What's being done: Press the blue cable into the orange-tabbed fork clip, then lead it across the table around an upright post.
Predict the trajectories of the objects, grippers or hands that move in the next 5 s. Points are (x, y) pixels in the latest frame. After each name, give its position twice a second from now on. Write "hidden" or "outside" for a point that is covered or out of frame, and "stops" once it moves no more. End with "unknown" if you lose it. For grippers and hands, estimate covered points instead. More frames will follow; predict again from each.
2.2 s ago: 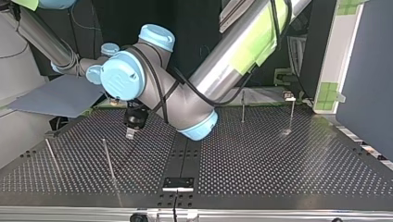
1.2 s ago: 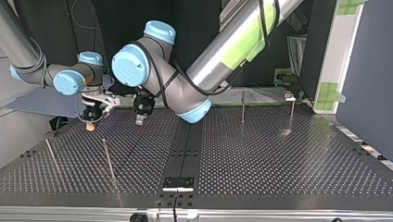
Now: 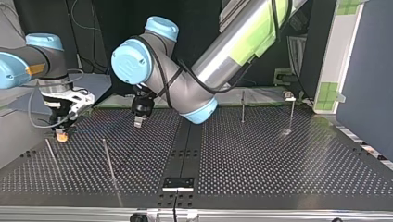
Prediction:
blue cable: (149, 102) (145, 100) (142, 99) (142, 99) (143, 99) (143, 99) (145, 101) (147, 106) (147, 108) (145, 116) (145, 123)
robot's left gripper: (140, 121) (137, 118) (125, 131) (112, 131) (112, 118) (118, 123) (119, 124) (127, 134) (129, 136) (130, 153) (131, 167)
robot's right gripper: (66, 133) (60, 131) (59, 130) (63, 130) (63, 130) (65, 130) (66, 130) (66, 131) (67, 130) (59, 136) (57, 150)

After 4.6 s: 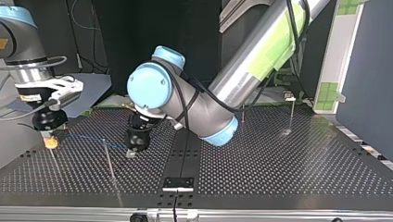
blue cable: (145, 118) (145, 124) (146, 128) (149, 126) (152, 121) (153, 119) stops
robot's left gripper: (131, 157) (129, 168) (124, 171) (126, 170) (134, 157) (138, 149) (137, 142) (135, 148) (130, 140) (116, 141) (117, 141)
robot's right gripper: (57, 139) (57, 153) (58, 164) (75, 156) (82, 151) (84, 149) stops

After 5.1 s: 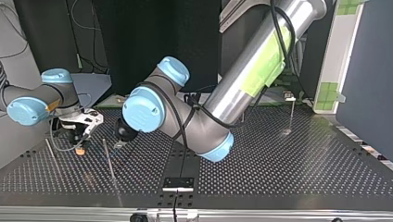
robot's left gripper: (119, 142) (134, 139) (145, 139) (146, 138) (148, 138) (169, 152) (197, 168) (229, 173) (230, 161) (231, 145) (228, 128)

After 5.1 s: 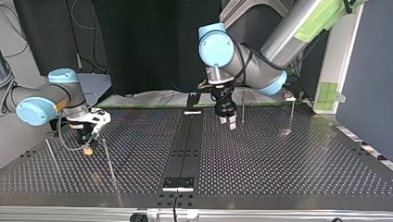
robot's left gripper: (229, 124) (233, 112) (237, 102) (240, 89) (249, 80) (258, 70) (256, 55) (247, 55) (239, 68) (236, 77) (241, 78)

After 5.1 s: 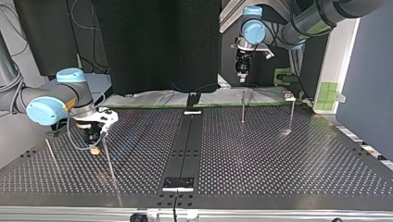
blue cable: (158, 113) (158, 113) (158, 113) (158, 113) (158, 113) (158, 113) (158, 110) (157, 99) (156, 94) stops
robot's left gripper: (241, 78) (244, 79) (251, 79) (255, 80) (257, 75) (257, 74) (255, 79) (258, 80) (259, 91) (263, 95) (271, 104)
robot's right gripper: (98, 147) (99, 147) (101, 146) (102, 146) (101, 146) (102, 146) (104, 146) (108, 146) stops

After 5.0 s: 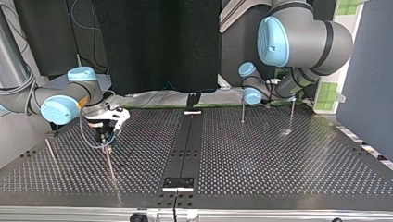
blue cable: (158, 94) (159, 94) (158, 93) (157, 93) (156, 91) (155, 91) (154, 90) (155, 90) (156, 91) (155, 89) (152, 85)
robot's left gripper: (271, 104) (273, 103) (275, 104) (273, 104) (265, 102) (260, 94) (258, 93) (260, 91) (255, 99) (255, 96) (249, 87)

